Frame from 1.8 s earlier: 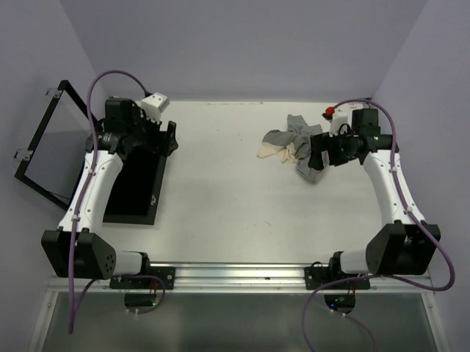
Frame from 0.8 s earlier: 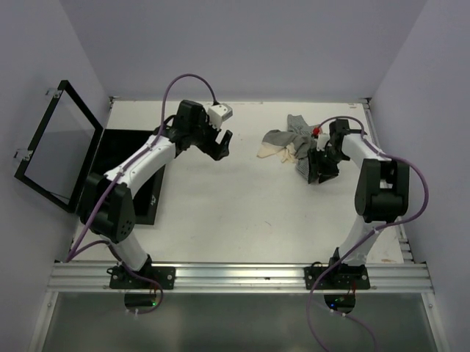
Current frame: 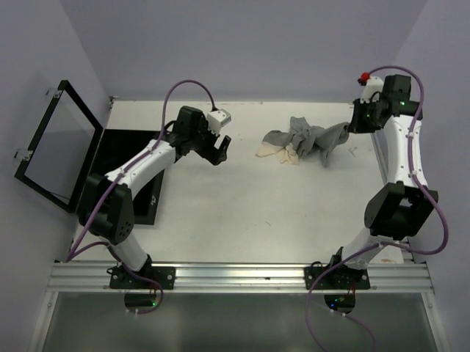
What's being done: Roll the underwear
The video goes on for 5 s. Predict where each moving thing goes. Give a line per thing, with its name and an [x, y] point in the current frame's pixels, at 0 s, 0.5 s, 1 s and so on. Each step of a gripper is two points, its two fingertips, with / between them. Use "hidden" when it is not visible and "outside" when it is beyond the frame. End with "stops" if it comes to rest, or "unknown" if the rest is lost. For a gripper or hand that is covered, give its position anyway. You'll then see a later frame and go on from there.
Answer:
grey striped underwear: [316, 138] [311, 116] [243, 130] [239, 223] [239, 223] [239, 223] [239, 223] [241, 223] [242, 223] [243, 202] [246, 167]
robot's left gripper: [210, 145]/[226, 158] [204, 142]/[221, 154] [178, 127]/[198, 136] [179, 165]/[193, 180] [208, 187]/[215, 199] [221, 191]/[225, 198] [223, 194]/[224, 196] [222, 194]/[224, 197] [217, 200]/[221, 204] [218, 191]/[218, 191] [202, 155]/[202, 155]
robot's right gripper: [349, 131]/[349, 131] [360, 68]/[360, 68] [280, 108]/[280, 108] [294, 213]/[300, 206] [291, 213]/[298, 210] [288, 220]/[295, 219] [290, 215]/[297, 216] [289, 209]/[289, 209] [289, 207]/[289, 207] [291, 185]/[291, 184] [302, 159]/[302, 159]

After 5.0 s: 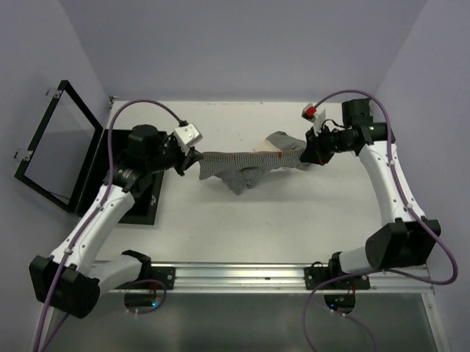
grey striped underwear: [246, 166] [249, 203] [244, 210] [244, 210] [244, 210] [244, 210] [243, 204] [242, 201] [233, 192] [230, 187] [233, 186]
grey and cream garment: [291, 150] [291, 150] [291, 150] [291, 150] [291, 150] [293, 148] [300, 143] [305, 140] stops
robot's left gripper: [202, 155]/[202, 155] [195, 173]/[195, 173] [200, 182]/[204, 185] [205, 184]/[209, 188] [203, 192]/[208, 197] [210, 180]/[215, 185] [217, 167]/[223, 171] [208, 172]/[215, 178] [220, 161]/[225, 166] [211, 162]/[218, 169] [207, 187]/[213, 194]
robot's right gripper: [302, 159]/[302, 159] [306, 173]/[306, 172] [288, 187]/[293, 184] [278, 192]/[279, 191] [280, 203]/[281, 202] [280, 165]/[284, 164] [296, 150]/[302, 149] [268, 178]/[269, 178] [268, 203]/[268, 203] [267, 194]/[267, 194] [266, 208]/[266, 208]

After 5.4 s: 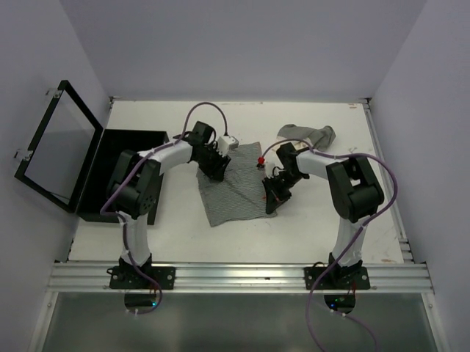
grey striped underwear: [235, 186] [234, 186] [235, 186] [239, 185] [240, 185] [240, 185] [240, 185] [240, 185] [243, 195] [246, 197] [246, 193]
robot's left gripper: [216, 174]/[222, 180] [209, 175]/[214, 184] [204, 189]/[210, 197] [210, 177]/[215, 186] [200, 200]/[202, 213] [200, 205]/[200, 218] [207, 214]/[204, 226] [208, 219]/[208, 220] [209, 229]/[209, 229] [220, 211]/[220, 211] [221, 180]/[221, 180]
robot's right gripper: [267, 212]/[267, 212] [264, 184]/[265, 184] [265, 196]/[265, 196] [273, 195]/[277, 191] [269, 233]/[267, 222] [265, 232]/[263, 223] [264, 226]/[264, 224] [264, 225]/[264, 224] [268, 235]/[268, 233] [278, 231]/[278, 230] [279, 205]/[279, 204]

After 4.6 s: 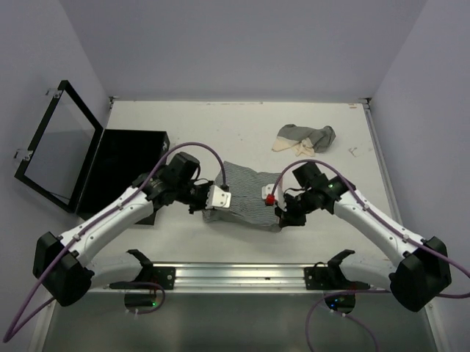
grey striped underwear: [246, 196] [245, 192] [246, 187] [246, 181] [246, 181] [245, 182] [244, 187] [243, 188] [243, 190] stops
robot's left gripper: [219, 208]/[219, 208] [223, 177]/[223, 177] [230, 153]/[230, 153] [229, 151]/[230, 157] [215, 152]/[219, 163] [221, 185]/[224, 191] [217, 179]/[220, 186] [220, 176]/[223, 183] [215, 191]/[217, 198] [230, 185]/[231, 193] [227, 206]/[230, 208]
robot's right gripper: [279, 225]/[279, 224] [279, 202]/[279, 201] [280, 180]/[280, 179] [280, 173]/[281, 170] [277, 164]/[280, 160] [266, 198]/[268, 197] [255, 208]/[258, 206] [264, 194]/[267, 193] [265, 201]/[269, 200] [253, 199]/[256, 198] [255, 215]/[259, 219]

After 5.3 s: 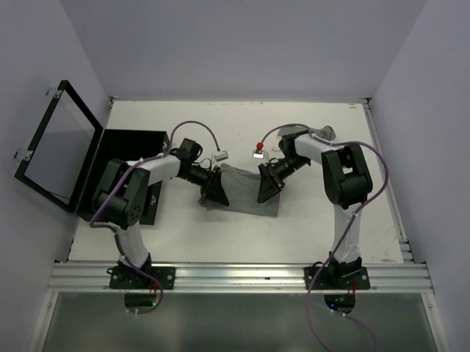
robot's left gripper: [228, 200]/[229, 204] [239, 171]/[243, 174] [235, 165]/[238, 168] [229, 149]/[230, 158] [226, 157]/[227, 164] [226, 156]/[228, 162] [225, 159]/[227, 164] [226, 164]/[227, 167] [227, 168]/[227, 168] [220, 171]/[220, 171] [217, 169]/[217, 169]
robot's right gripper: [258, 201]/[261, 201] [259, 183]/[264, 184] [262, 173]/[266, 172] [271, 171]/[275, 165] [271, 177]/[275, 173] [270, 180]/[273, 178] [271, 179]/[274, 179] [271, 180]/[274, 179] [272, 177]/[272, 177] stops

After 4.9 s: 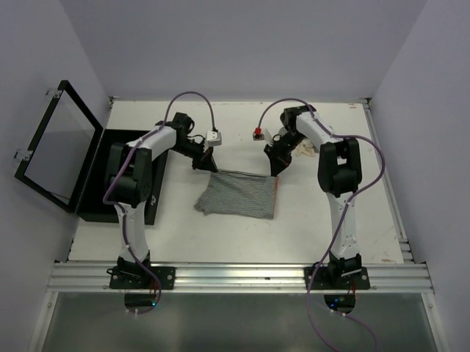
grey striped underwear: [239, 194] [240, 191] [238, 193] [238, 193] [236, 194] [236, 192] [232, 199] [231, 205] [226, 211] [224, 214] [224, 214]
robot's left gripper: [218, 170]/[218, 170] [217, 169]/[217, 169] [217, 171]/[217, 171] [217, 172]/[217, 172] [217, 172]/[217, 172] [214, 171]/[214, 171] [209, 179]/[209, 179] [204, 189]/[204, 189] [200, 202]/[200, 202] [199, 210]/[197, 216] [198, 197]/[195, 206]
robot's right gripper: [273, 176]/[273, 176] [272, 172]/[272, 172] [266, 172]/[269, 167] [268, 177]/[273, 176] [270, 183]/[272, 183] [272, 180]/[272, 180] [268, 189]/[268, 189] [264, 191]/[264, 191] [262, 212]/[262, 211] [258, 223]/[256, 220] [268, 211]/[263, 202]

